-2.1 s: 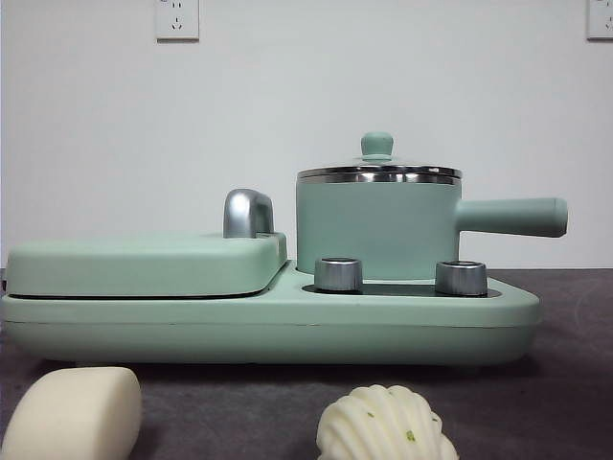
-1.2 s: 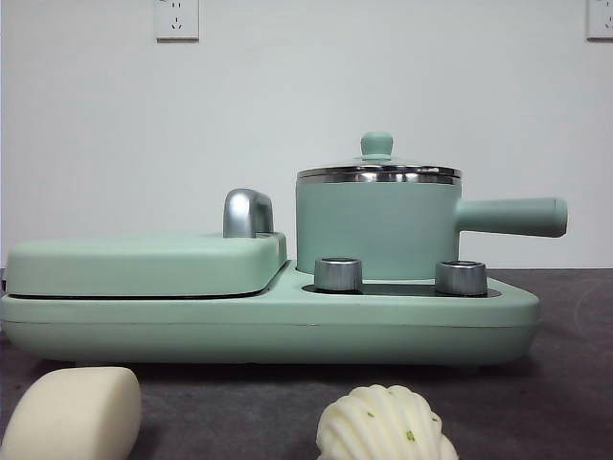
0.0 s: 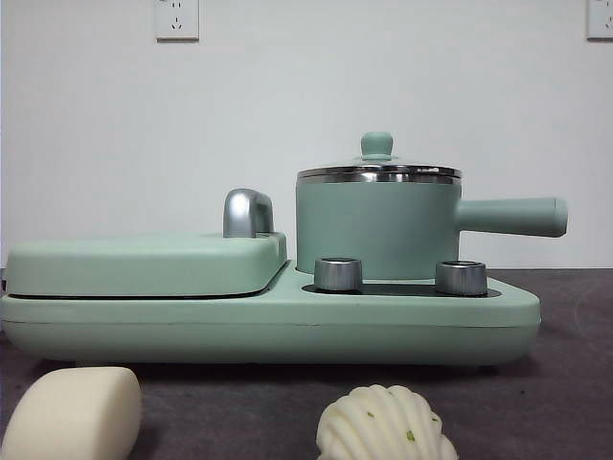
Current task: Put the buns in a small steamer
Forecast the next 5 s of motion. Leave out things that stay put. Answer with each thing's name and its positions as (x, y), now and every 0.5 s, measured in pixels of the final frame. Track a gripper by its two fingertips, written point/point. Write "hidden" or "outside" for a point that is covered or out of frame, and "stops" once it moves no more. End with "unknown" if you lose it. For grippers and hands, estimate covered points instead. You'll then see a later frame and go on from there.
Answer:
glass lid with green knob: (379, 164) (379, 164) (379, 164) (379, 164) (379, 164) (379, 164) (379, 164) (379, 163) (373, 127) (278, 69) (159, 34)
left gripper: outside (60, 3)/(82, 0) (86, 15)/(119, 0) (190, 23)/(225, 0) (279, 78)/(316, 57) (341, 127)/(382, 112) (370, 144)/(399, 133) (388, 149)/(395, 143) (385, 109)/(389, 103) (292, 41)/(297, 36) (178, 12)/(187, 10)
right gripper: outside (567, 0)/(574, 2) (558, 0)/(567, 8) (553, 0)/(570, 9) (552, 0)/(570, 10) (551, 0)/(571, 11) (548, 1)/(573, 13) (545, 3)/(575, 17) (544, 5)/(576, 21) (519, 3)/(546, 19) (423, 29)/(442, 52)

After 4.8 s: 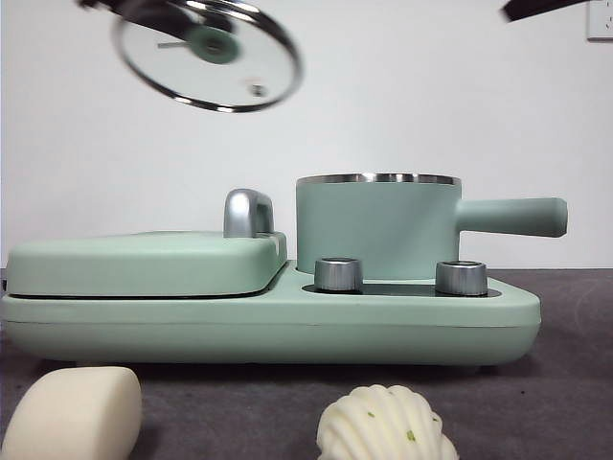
glass lid with green knob: (208, 53) (101, 12) (86, 16) (77, 19) stops
smooth white steamed bun: (73, 424) (73, 424) (73, 424) (73, 424) (71, 422) (113, 322) (277, 152) (380, 84) (361, 140) hidden hidden
left gripper: (225, 23)/(233, 19) (123, 0)/(132, 0) outside outside outside outside outside outside outside outside outside
right gripper: (487, 0)/(507, 15) (343, 67)/(363, 99) (163, 262)/(206, 267) (37, 410)/(99, 392) (31, 452)/(86, 428) (87, 341)/(161, 328) (255, 147)/(330, 154) (362, 76)/(415, 87) (345, 141)/(389, 143) (338, 195)/(382, 196) (334, 151)/(387, 156)

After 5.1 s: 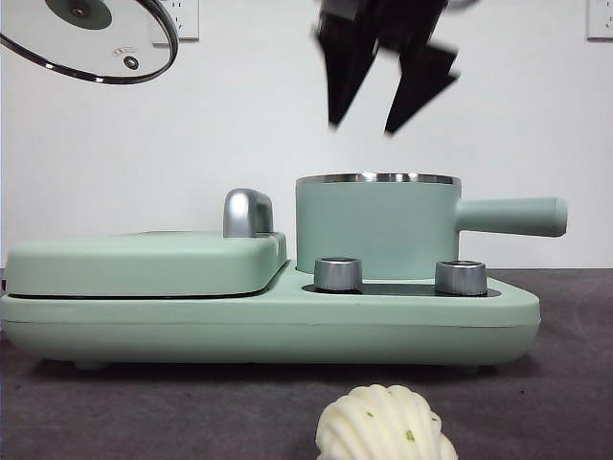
twisted scallion bun: (385, 433) (385, 433) (385, 433) (385, 433) (385, 433) (387, 409) (475, 110) (453, 30) (408, 110) (405, 181) hidden
right gripper: (333, 126)/(389, 133) (322, 40)/(375, 75) (336, 145)/(399, 164) (352, 334)/(428, 319) (369, 458)/(431, 450) (373, 449)/(428, 420) (451, 118)/(531, 112) (431, 28)/(494, 26) (386, 115)/(437, 111) (380, 194)/(426, 191) (367, 159)/(421, 165)

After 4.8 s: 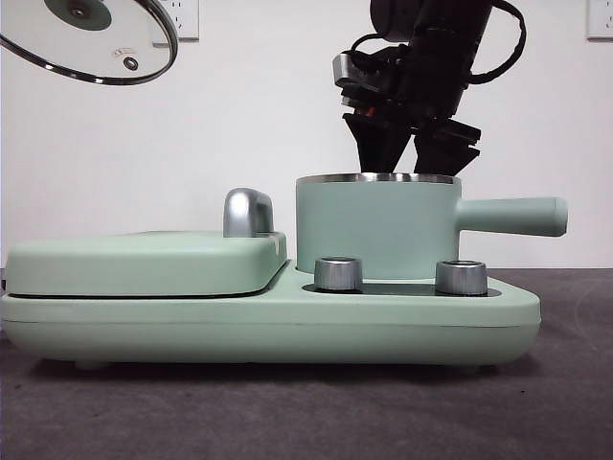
glass lid with green knob: (77, 19) (77, 19) (81, 21) (100, 28) (143, 40) (279, 66) (369, 86) (371, 123) (373, 142) (377, 137) (377, 153)
left gripper: outside outside outside outside (163, 11)/(175, 11) (292, 37)/(300, 37) (380, 59)/(386, 54) (384, 101)/(389, 95) (387, 123)/(392, 116) (391, 118)/(396, 112) (390, 135)/(395, 129)
right gripper: (372, 204)/(424, 203) (360, 84)/(416, 103) outside outside (578, 0)/(608, 9) outside outside outside outside outside outside

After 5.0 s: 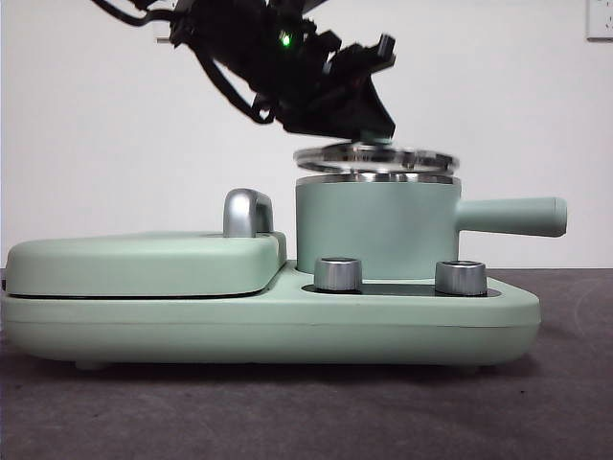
left gripper: (390, 135)/(395, 128) (392, 139)/(397, 133) (393, 143)/(398, 136) (389, 147)/(393, 140) (391, 141)/(395, 134) (391, 144)/(395, 138) (390, 148)/(394, 141) (389, 148)/(394, 141) (367, 140)/(396, 129) (302, 80)/(358, 55) (194, 57)/(253, 18)

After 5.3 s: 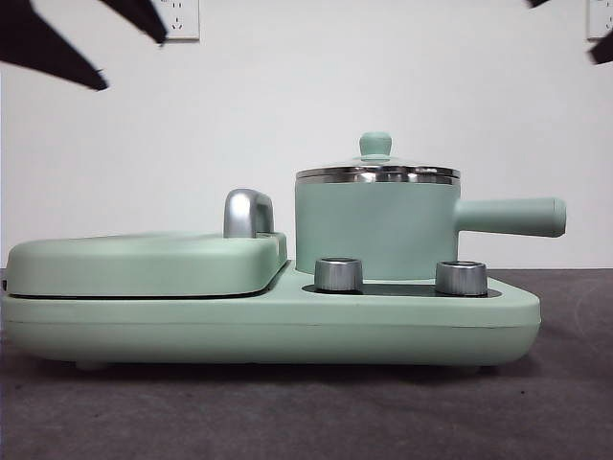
left gripper: (106, 87)/(164, 42) (98, 68)/(124, 44) (84, 63)/(90, 53) (63, 47)/(68, 36) outside outside outside outside outside outside outside
right gripper: (530, 4)/(592, 58) (514, 43)/(540, 66) (518, 38)/(528, 50) (519, 37)/(528, 49) (516, 33)/(525, 45) (523, 24)/(532, 36) outside outside outside outside outside

